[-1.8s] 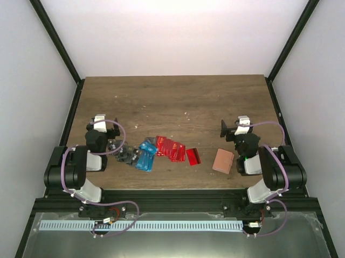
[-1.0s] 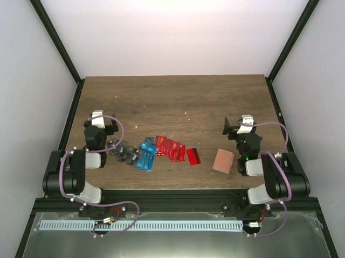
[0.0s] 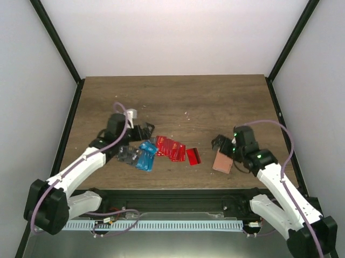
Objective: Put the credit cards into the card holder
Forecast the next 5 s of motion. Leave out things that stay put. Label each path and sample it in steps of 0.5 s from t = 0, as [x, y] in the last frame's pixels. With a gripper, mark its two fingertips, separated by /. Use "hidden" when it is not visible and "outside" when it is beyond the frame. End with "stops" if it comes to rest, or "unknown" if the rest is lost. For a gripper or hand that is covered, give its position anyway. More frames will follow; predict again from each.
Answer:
pink card holder: [223, 161] [223, 161] [222, 160] [217, 156] [210, 149] [203, 142] [194, 136] [192, 135] [183, 120] [181, 126] [185, 142]
robot's left gripper: [138, 129]/[154, 127] [168, 148]/[183, 151] [175, 146]/[188, 150] [177, 145]/[190, 151] [177, 141]/[190, 147] [176, 137]/[188, 143] [180, 136]/[185, 139] [186, 138]/[186, 138] [181, 126]/[181, 126] [174, 128]/[175, 128] [180, 143]/[180, 144]
robot's right gripper: [212, 142]/[229, 150] [214, 159]/[230, 171] [223, 163]/[234, 173] [222, 162]/[223, 162] [213, 155]/[213, 155] [207, 146]/[207, 146] [200, 140]/[200, 140] [197, 141]/[197, 141] [201, 134]/[211, 134] [202, 132]/[211, 143] [195, 134]/[199, 147]

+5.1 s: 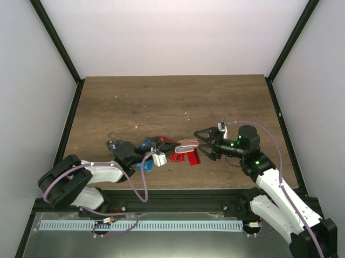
pink card holder: [187, 146] [189, 147] [191, 144] [194, 141] [196, 141] [196, 141] [195, 139] [191, 134] stops
robot's left gripper: [181, 145]/[181, 145] [184, 145]/[184, 146] [183, 137]/[187, 149] [172, 118]/[181, 131] [182, 134]/[187, 143] [190, 140]/[193, 144] [194, 142]/[194, 142] [187, 136]/[188, 136] stops
robot's right gripper: [195, 134]/[198, 147] [194, 138]/[195, 143] [194, 139]/[195, 140] [201, 130]/[201, 130] [201, 131]/[201, 130] [201, 131]/[202, 131] [202, 132]/[205, 129] [200, 132]/[211, 133] [192, 135]/[202, 136] [193, 134]/[202, 135] [205, 138]/[213, 141]

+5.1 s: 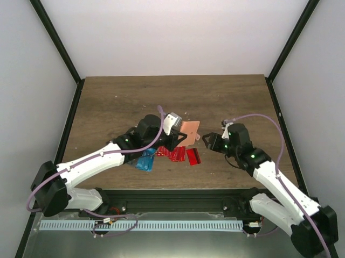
pink card holder: [189, 134] [188, 135] [190, 136] [193, 135] [199, 137] [204, 137] [207, 137] [208, 137] stops
robot's left gripper: [186, 136]/[187, 136] [186, 137]/[186, 138] [187, 138]/[188, 138] [191, 137]/[191, 138] [198, 136]/[199, 136] [198, 135]/[203, 137] [193, 127]/[203, 134] [199, 132]/[207, 141] [201, 135]/[207, 141] [201, 133]/[206, 137] [203, 129]/[208, 134]
robot's right gripper: [203, 137]/[211, 140] [196, 137]/[202, 137] [198, 140]/[200, 140] [201, 141]/[201, 141] [210, 142]/[210, 142] [213, 143]/[213, 143] [212, 141]/[213, 141] [213, 142]/[213, 142] stops

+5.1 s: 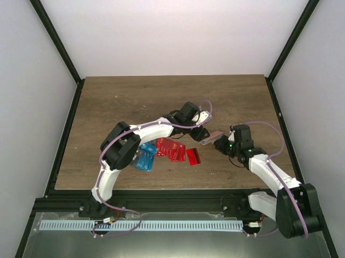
pink card holder: [211, 138] [213, 138] [210, 138] [207, 138] [206, 145] [208, 150] [210, 156] [212, 159] [214, 161] stops
robot's left gripper: [203, 130]/[209, 136] [203, 135]/[209, 143] [205, 134]/[207, 137] [202, 132]/[202, 133] [192, 141]/[193, 141] [193, 146]/[194, 146] [197, 153]/[197, 152] [198, 161]/[201, 161] [176, 147]/[188, 150] [139, 139]/[150, 138] [138, 140]/[147, 138]
robot's right gripper: [215, 143]/[215, 143] [216, 143]/[216, 143] [216, 143]/[216, 143] [221, 142]/[221, 142] [220, 138]/[224, 141] [217, 140]/[219, 142] [210, 147]/[212, 149] [209, 149]/[210, 151] [207, 151]/[209, 152] [186, 146]/[189, 147] [159, 152]/[164, 154]

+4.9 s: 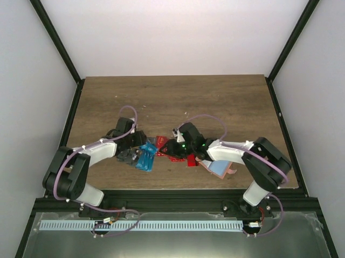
blue VIP card: [148, 147] [148, 147] [149, 148] [151, 147] [161, 147] [168, 134] [174, 122] [171, 124] [170, 125] stops
robot's left gripper: [137, 139]/[147, 138] [143, 142]/[151, 140] [144, 145]/[152, 144] [145, 145]/[152, 144] [142, 139]/[150, 138] [147, 132]/[153, 130] [156, 131]/[158, 132] [160, 128]/[160, 129] stops
robot's right gripper: [160, 151]/[166, 153] [155, 155]/[161, 158] [152, 152]/[157, 155] [154, 153]/[154, 153] [161, 152]/[161, 152] [168, 138]/[169, 138] [176, 131]/[176, 131] [175, 133]/[175, 132] [173, 134]/[173, 134] stops

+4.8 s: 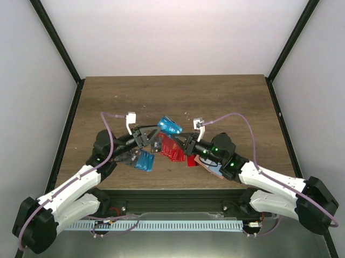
blue VIP card: [170, 126] [169, 126] [170, 126] [172, 125] [172, 124] [177, 130] [184, 137] [190, 140] [192, 137] [192, 134] [191, 132]
black card: [170, 125] [169, 125] [170, 125] hidden [153, 151] stops
robot's left gripper: [159, 127]/[161, 129] [159, 127]/[162, 128] [160, 127]/[163, 128] [162, 126]/[162, 126] [162, 126]/[162, 126] [171, 126]/[172, 126] [175, 137]/[175, 137] [175, 129]/[179, 138] [179, 131]/[180, 135] [185, 134]/[185, 136] [188, 134]/[188, 134]
robot's right gripper: [173, 135]/[173, 135] [172, 134]/[173, 134] [173, 134]/[173, 134] [173, 133]/[173, 133] [174, 134]/[186, 135] [176, 141]/[187, 134] [183, 147]/[185, 144] [189, 143]/[189, 143] [193, 139]/[193, 139] [192, 137]/[192, 137] [191, 135]/[193, 135]

